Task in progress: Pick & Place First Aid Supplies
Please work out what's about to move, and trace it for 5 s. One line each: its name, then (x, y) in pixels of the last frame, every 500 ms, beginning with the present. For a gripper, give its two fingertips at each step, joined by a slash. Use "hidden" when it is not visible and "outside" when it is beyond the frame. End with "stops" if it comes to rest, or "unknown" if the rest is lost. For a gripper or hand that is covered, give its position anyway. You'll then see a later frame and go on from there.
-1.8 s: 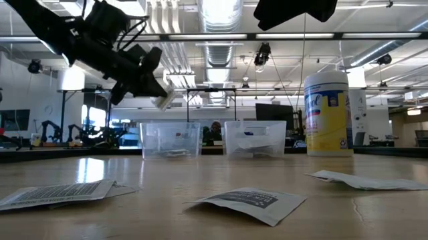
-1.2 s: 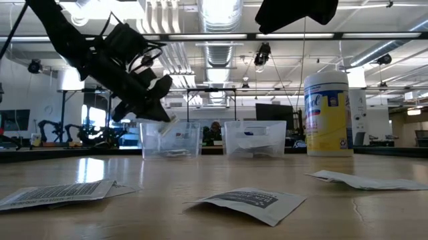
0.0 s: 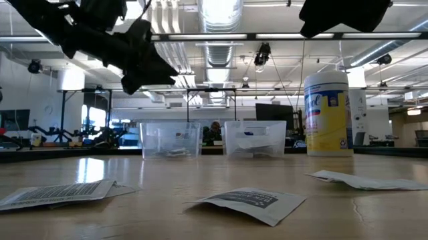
robot's left gripper: (173, 81)/(176, 75) (159, 71)/(156, 62) (133, 61)/(124, 48) (129, 57)/(120, 45) (132, 59)/(124, 48) stops
robot's right gripper: (305, 23)/(306, 35) (369, 65)/(370, 76) outside outside outside outside outside outside outside outside outside

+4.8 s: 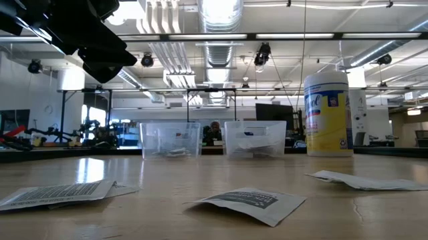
white wrapped bandage: hidden hidden hidden hidden (354, 60) (297, 34) (277, 14) (267, 8) (267, 8) (263, 19) (226, 41)
robot's left gripper: (132, 60)/(125, 48) (132, 60)/(124, 48) (130, 65)/(121, 54) (140, 60)/(124, 38) (163, 61)/(149, 41) (203, 48)/(193, 26) (232, 18)/outside (249, 9)/outside outside (245, 4)/(245, 3) (197, 38)/(197, 38)
robot's right gripper: outside outside outside (420, 27)/(420, 27) (345, 22)/(345, 22) outside outside outside outside outside outside

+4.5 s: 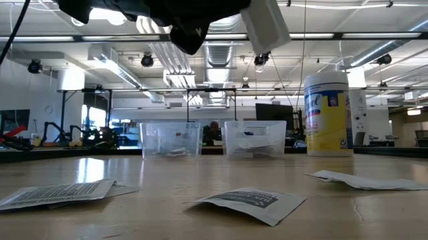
white wrapped bandage: (263, 19) (226, 41) (189, 63) (167, 90) (167, 114) (167, 129) (166, 147) stops
robot's left gripper: (245, 4)/(245, 3) (197, 38)/(197, 38) (169, 43)/(169, 43) (160, 85)/(160, 85) (165, 110)/(165, 110) (165, 110)/(166, 109) (169, 93)/(174, 93) (167, 75)/(168, 74) (144, 55)/(138, 50) (108, 53)/(90, 42) (80, 67)/(42, 47)
robot's right gripper: outside outside outside outside/(285, 1) (285, 2)/(284, 10) outside outside outside outside/(334, 5) (353, 27)/(348, 41) (349, 25)/(345, 37)

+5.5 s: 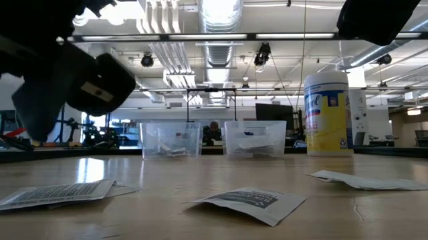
white printed wipe packet: (55, 195) (67, 191) (106, 183) (146, 175) (177, 169) stops
small white wipe packet: (92, 193) (99, 188) (130, 181) (160, 174) (185, 168) stops
robot's left gripper: (40, 128)/outside (78, 187)/(43, 186) (162, 169)/(154, 172) (188, 153)/(186, 155) (159, 131)/(152, 135) (148, 147)/(139, 154) (150, 160)/(141, 168) (159, 154)/(152, 162) stops
robot's right gripper: (346, 27)/(343, 37) (346, 25)/(342, 37) (345, 22)/(341, 34) (344, 23)/(341, 34) (332, 20)/(329, 34) (269, 53)/(272, 66) (236, 76)/(244, 89) (229, 79)/(239, 92) (205, 58)/(213, 70) (216, 100)/(226, 110) (200, 142)/(212, 151)

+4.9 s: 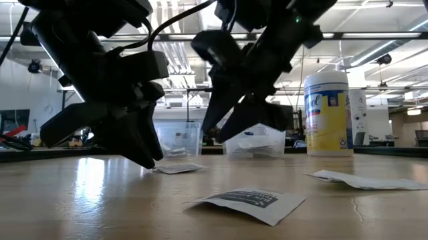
white printed wipe packet: (177, 169) (178, 169) (179, 169) (179, 168) (179, 167) (176, 155) (178, 157) (197, 141) (222, 104) (239, 53) (256, 73)
robot's left gripper: (158, 155)/(151, 163) (159, 155)/(153, 162) (163, 154)/(159, 160) (160, 167)/(156, 174) (163, 168)/(160, 174) (162, 169)/(159, 176) (161, 170)/(158, 176) (158, 153)/(154, 158) (154, 126)/(152, 130) (161, 103)/(159, 105) (160, 101)/(158, 103)
robot's right gripper: (205, 131)/(217, 141) (190, 154)/(202, 162) (192, 157)/(204, 166) (191, 156)/(203, 166) (191, 154)/(203, 165) (174, 137)/(185, 150) (182, 147)/(187, 152) (199, 150)/(199, 150) (237, 85)/(237, 85) (246, 50)/(246, 50) (260, 72)/(260, 72)

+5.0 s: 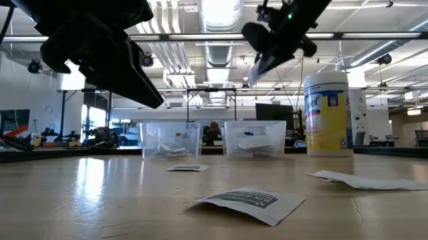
white printed wipe packet: (256, 73) (261, 105) (261, 110) (257, 132) (255, 141) (255, 141) (255, 141) (255, 141) (255, 141) (255, 141) hidden
robot's left gripper: (160, 101)/(158, 103) (160, 101)/(158, 103) (160, 101)/(158, 103) (160, 102)/(158, 103) (157, 105)/(154, 105) (158, 125)/(156, 127) (177, 134)/(176, 138) (177, 156)/(177, 161) (175, 161)/(175, 167) stops
robot's right gripper: (260, 72)/(260, 72) (264, 101)/(264, 101) (264, 108)/(264, 108) (260, 106)/(265, 108) (256, 81)/(260, 85) (255, 78)/(258, 82) (266, 81)/(269, 87) (229, 93)/(232, 98) (217, 137)/(221, 140) (208, 141)/(216, 147) (202, 158)/(211, 164)

